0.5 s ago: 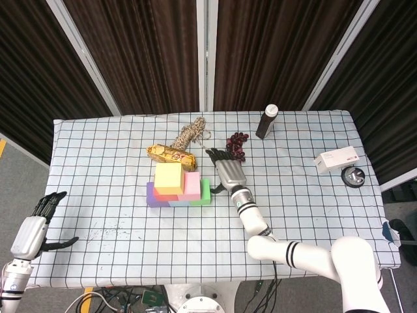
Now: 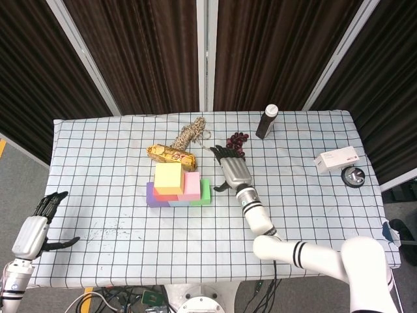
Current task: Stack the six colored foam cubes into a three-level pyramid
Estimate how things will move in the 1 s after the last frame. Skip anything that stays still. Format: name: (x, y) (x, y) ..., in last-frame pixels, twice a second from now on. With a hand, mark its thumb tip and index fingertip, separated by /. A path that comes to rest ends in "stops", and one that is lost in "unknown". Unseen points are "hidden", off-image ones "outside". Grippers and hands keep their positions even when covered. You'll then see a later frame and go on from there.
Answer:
left robot hand: (79, 238)/(67, 192) (75, 233)/(63, 188) (59, 242)/(48, 198)
right robot hand: (214, 189)/(211, 148) (250, 190)/(244, 145) (310, 222)/(317, 179)

